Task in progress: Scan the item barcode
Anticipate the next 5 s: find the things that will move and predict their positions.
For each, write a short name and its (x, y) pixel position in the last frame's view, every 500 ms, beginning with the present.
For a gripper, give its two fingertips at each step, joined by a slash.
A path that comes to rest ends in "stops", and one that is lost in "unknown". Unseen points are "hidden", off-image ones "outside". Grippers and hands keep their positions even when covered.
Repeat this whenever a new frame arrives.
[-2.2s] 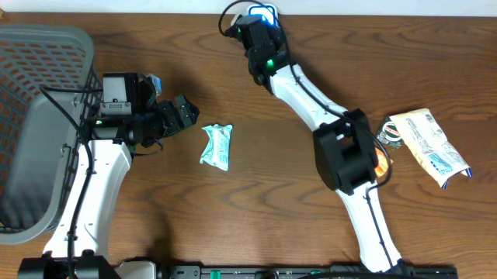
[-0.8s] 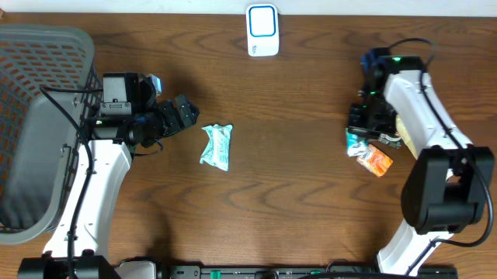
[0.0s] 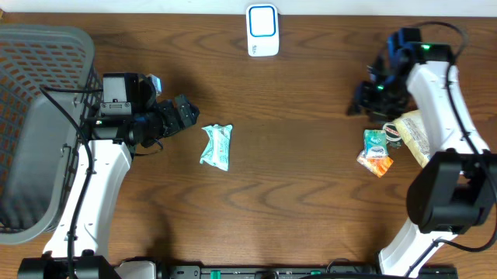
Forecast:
mint green wipes packet: (217, 146) (217, 146) (217, 146) (217, 146) (220, 152) (254, 135) (265, 130) stops
right gripper: (349, 112)/(377, 119) (252, 95)/(269, 101) (218, 122)/(237, 126) (212, 131)/(233, 134) (216, 144)/(232, 147) (250, 131)/(262, 133) (262, 127)/(272, 139) (267, 129)/(274, 151) (271, 121)/(277, 145) (274, 107)/(312, 113) (266, 120)/(293, 133)

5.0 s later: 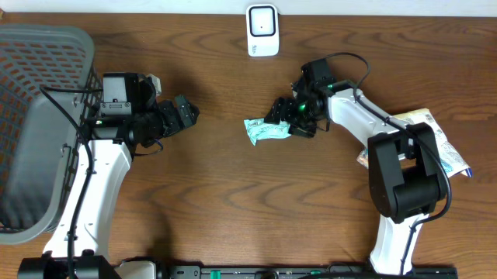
mint green wipes packet: (267, 129) (265, 130) (263, 130) (280, 107) (296, 87) (281, 51) (273, 10) (267, 12) (262, 14) (260, 13) (312, 54)
right gripper: (266, 120)/(293, 133) (268, 122)/(285, 131) (270, 124)/(277, 128) (289, 101)/(293, 105) (306, 82)/(309, 86) (286, 53)/(290, 54) (270, 18)/(275, 16) (265, 16)/(271, 14) (261, 14)/(268, 13) (261, 14)/(268, 13) (313, 54)/(319, 58)

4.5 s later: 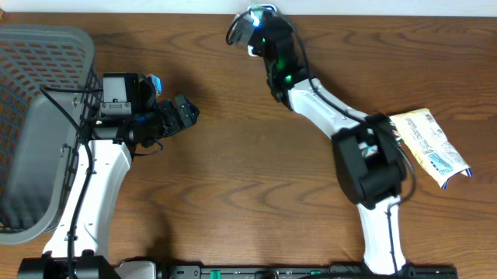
mint green wipes packet: (260, 13) (312, 54) (349, 89) (381, 124) (394, 137) stops
right gripper: (261, 14)/(268, 13) (313, 54)/(319, 58) (347, 85)/(359, 93) (377, 113)/(397, 126) (372, 128)/(390, 143) (350, 134)/(361, 149) (355, 141)/(366, 160) (354, 148)/(380, 157) (351, 153)/(400, 145) (348, 157)/(396, 148) (346, 161)/(392, 151)

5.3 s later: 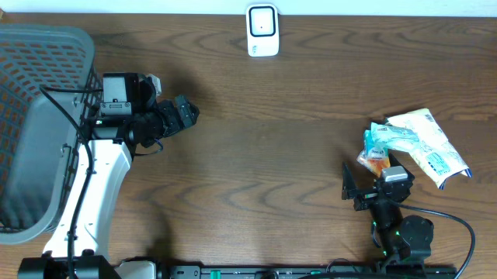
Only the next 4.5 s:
left gripper: (182, 96)/(197, 113) (174, 122)/(190, 128) (147, 145)/(186, 156) (140, 149)/(184, 162) (138, 151)/(183, 162) stops

